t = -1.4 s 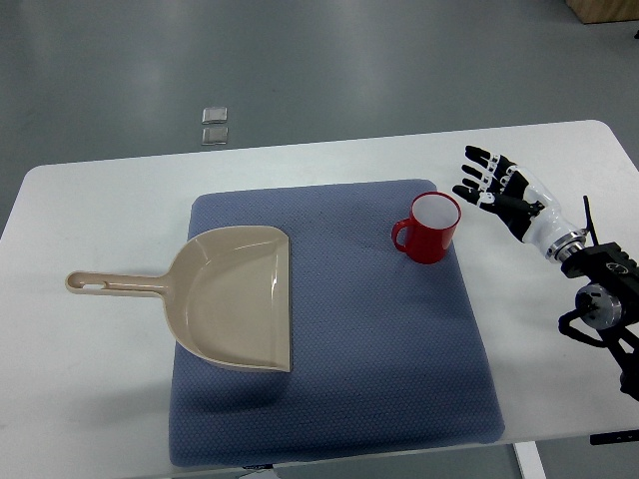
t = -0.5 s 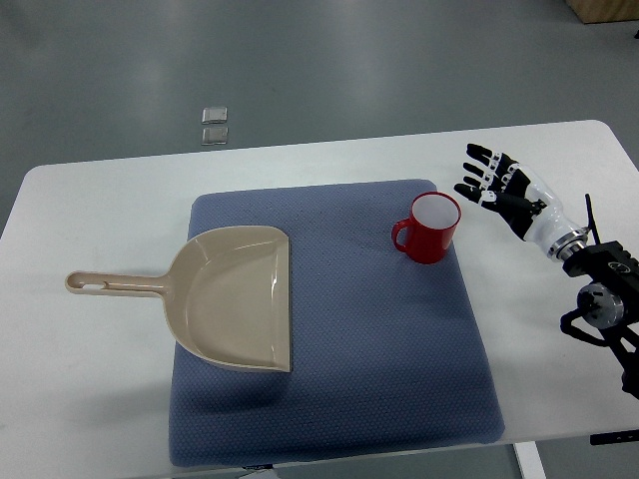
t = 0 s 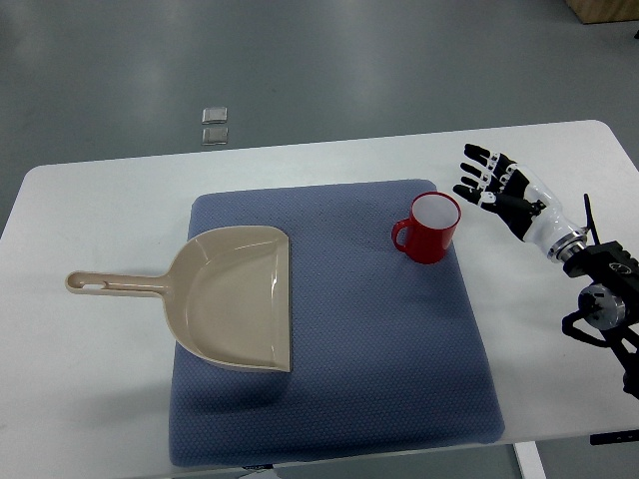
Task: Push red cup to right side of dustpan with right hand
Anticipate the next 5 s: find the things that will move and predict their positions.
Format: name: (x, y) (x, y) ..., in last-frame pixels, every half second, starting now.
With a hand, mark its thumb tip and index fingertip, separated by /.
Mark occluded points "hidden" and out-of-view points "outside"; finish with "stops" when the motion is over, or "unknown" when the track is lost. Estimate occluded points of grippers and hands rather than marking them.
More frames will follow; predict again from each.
right robot hand: (466, 194)/(465, 147) (457, 202)/(458, 155) (448, 211)/(452, 163) (439, 219)/(444, 172) (433, 226)/(437, 175) (425, 230)/(429, 178) (421, 235)/(425, 182) (418, 237)/(422, 185) (415, 238)/(419, 187) (409, 240)/(414, 189) (404, 242)/(409, 191)

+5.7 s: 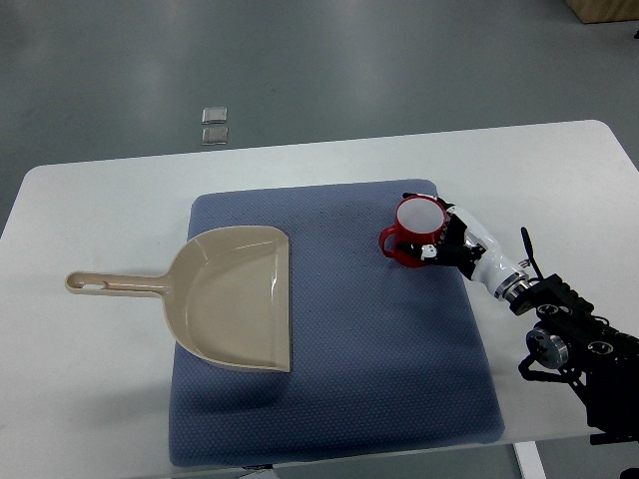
red cup: (415, 232) (402, 237) (388, 243) (375, 249) (362, 256) (353, 261) (346, 265) (340, 269) (332, 274) (324, 282) (317, 288)
right robot hand: (398, 246)/(403, 196) (386, 253)/(390, 201) (373, 257)/(377, 205) (360, 265)/(362, 211) (347, 273)/(348, 219) (339, 279)/(338, 224) (334, 284)/(332, 229) (328, 290)/(325, 234) (321, 297)/(316, 240) (314, 307)/(307, 249) (307, 317)/(300, 257)

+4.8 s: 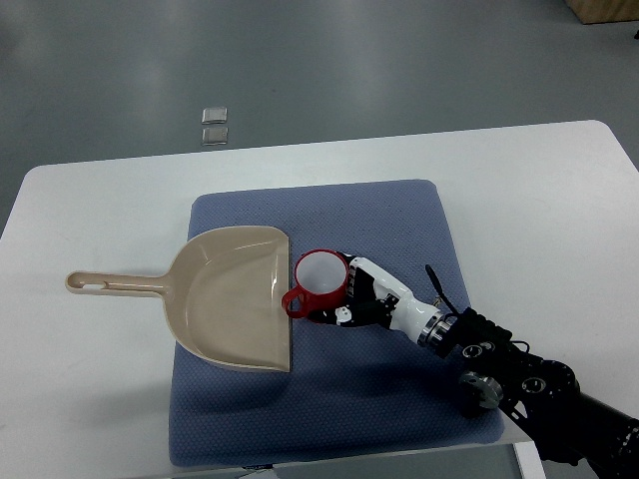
red cup: (319, 286) (313, 290) (310, 291) (310, 292) (308, 294) (309, 294) (312, 292) stops
right robot hand: (310, 315)/(303, 255) (304, 319)/(295, 258) (300, 321)/(291, 260) (301, 320)/(292, 259) (297, 317)/(288, 255) (302, 312)/(293, 251) (313, 308)/(303, 247) (324, 302)/(315, 242) (335, 298)/(327, 238) (333, 300)/(325, 240) (342, 293)/(332, 233)

